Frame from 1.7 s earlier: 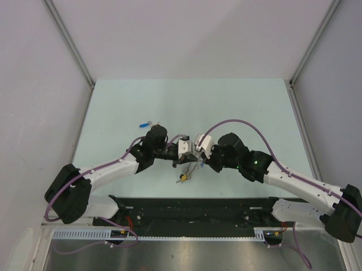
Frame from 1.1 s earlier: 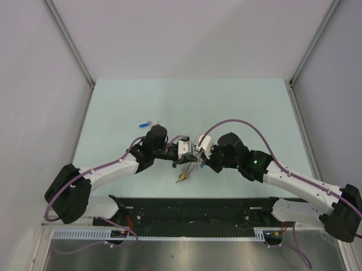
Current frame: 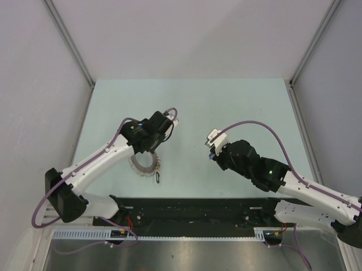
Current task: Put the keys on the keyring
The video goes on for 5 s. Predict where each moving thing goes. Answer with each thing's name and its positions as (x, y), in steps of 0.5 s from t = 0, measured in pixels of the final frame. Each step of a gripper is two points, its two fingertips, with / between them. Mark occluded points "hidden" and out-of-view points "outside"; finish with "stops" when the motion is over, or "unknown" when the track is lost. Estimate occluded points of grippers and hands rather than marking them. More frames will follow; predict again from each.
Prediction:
metal disc with keyrings: (145, 161) (161, 161) (172, 161) (173, 161) (173, 161) (173, 161) (173, 161) (174, 160) (182, 163) (190, 165) (193, 168)
key with blue tag: (212, 156) (211, 156) (211, 156) (211, 156) (211, 156) (211, 156) (211, 156) (211, 157) (207, 162) (203, 167) (203, 168)
key with yellow tag: (159, 168) hidden hidden hidden hidden hidden hidden hidden hidden (187, 180) (189, 183)
robot's left gripper: (148, 143)/(148, 143) (180, 154)/(180, 154) (188, 151)/(189, 153) (184, 149)/(187, 151) (184, 151)/(187, 152) (184, 152)/(186, 154) (185, 152)/(187, 153) (188, 152)/(188, 152) (195, 155)/(195, 155) (195, 164)/(195, 164) (196, 164)/(196, 164)
robot's right gripper: (212, 152)/(212, 152) (212, 152)/(212, 152) (212, 152)/(212, 152) (213, 152)/(213, 152) (213, 152)/(213, 152) (213, 152)/(213, 152) (213, 152)/(213, 152) (212, 154)/(212, 154) (208, 158)/(208, 158) (203, 165)/(203, 165) (202, 166)/(202, 166)

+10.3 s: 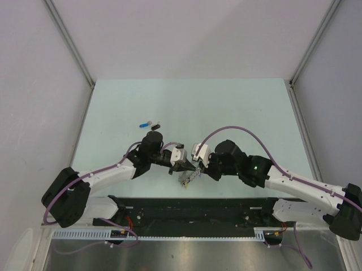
robot's right gripper: (201, 171)/(201, 171) (201, 171)/(201, 171) (201, 170)/(201, 170) (201, 170)/(201, 170) (201, 170)/(201, 170) (201, 170)/(201, 170) (200, 171)/(200, 171) (200, 172)/(200, 172) (199, 172)/(199, 172) (198, 170)/(198, 170) (200, 168)/(203, 161)

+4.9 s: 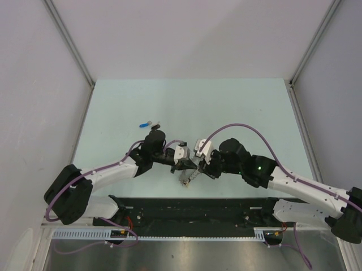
metal disc with keyrings: (191, 170) (194, 168) (194, 168) (194, 168) (195, 168) (197, 168) stops
key with blue tag: (200, 169) (202, 166) (203, 165) (202, 164) (201, 166) (204, 164) (203, 166) (204, 164) (205, 166) (204, 163) (206, 166)
key with yellow tag: (187, 185) (192, 185) (192, 186) (193, 185) (193, 185) (194, 186) (198, 188) (199, 189) (203, 185) (199, 187) (200, 189)
robot's left gripper: (197, 168)/(197, 168) (198, 164)/(198, 164) (198, 164)/(198, 164) (198, 165)/(198, 165) (197, 163)/(197, 163) stops
robot's right gripper: (199, 170)/(201, 163) (201, 168)/(204, 161) (201, 165)/(204, 159) (201, 165)/(202, 161) (201, 163)/(201, 163) (202, 163)/(202, 163) (202, 165)/(202, 165) stops

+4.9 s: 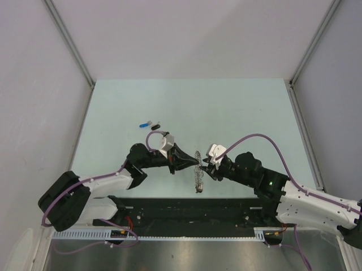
robot's left gripper: (199, 162)/(199, 162) (199, 163)/(199, 163) (199, 162)/(199, 162) (196, 157)/(196, 162) (193, 157)/(194, 165) (197, 162)/(196, 168) (196, 166)/(196, 169) (197, 168)/(197, 168) (195, 165)/(195, 165) (194, 161)/(194, 161) (194, 159)/(194, 159)
robot's right gripper: (199, 166)/(202, 161) (199, 166)/(201, 162) (200, 164)/(200, 164) (200, 166)/(200, 166) (200, 168)/(200, 168) (200, 168)/(200, 168) (200, 168)/(200, 168) (200, 168)/(200, 168) (200, 167)/(200, 167) (198, 166)/(198, 166) (196, 165)/(196, 165)

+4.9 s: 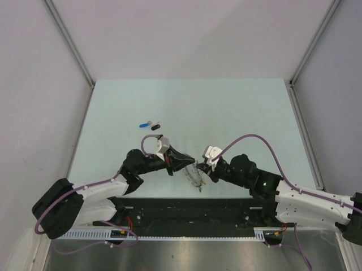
metal disc with keyrings: (193, 171) (197, 170) (198, 172) (198, 174) (197, 176) (197, 175) (197, 174) (198, 168) (206, 153) (220, 134) (226, 140)
key with blue tag: hidden hidden hidden hidden (203, 168) (202, 168) (202, 169) (205, 163) (212, 147) (221, 128) (221, 139)
key with yellow tag: (202, 183) (203, 185) (198, 189) (196, 190) (196, 191) (195, 191) (195, 190) (198, 184) (200, 161) (201, 133) hidden
robot's left gripper: (195, 159)/(195, 159) (192, 156)/(193, 158) (191, 152)/(194, 159) (198, 156)/(198, 165) (198, 164)/(197, 168) (199, 165)/(199, 165) (198, 164)/(198, 164) (197, 159)/(197, 159) (190, 136)/(195, 145) (156, 117)/(173, 121) (127, 130)/(147, 129)
robot's right gripper: (196, 166)/(196, 166) (200, 161)/(200, 161) (201, 163)/(201, 163) (201, 165)/(201, 165) (201, 165)/(201, 165) (201, 166)/(201, 166) (201, 167)/(201, 167) (198, 165)/(198, 165) (209, 149)/(209, 149) (222, 118)/(222, 118) (219, 127)/(219, 127)

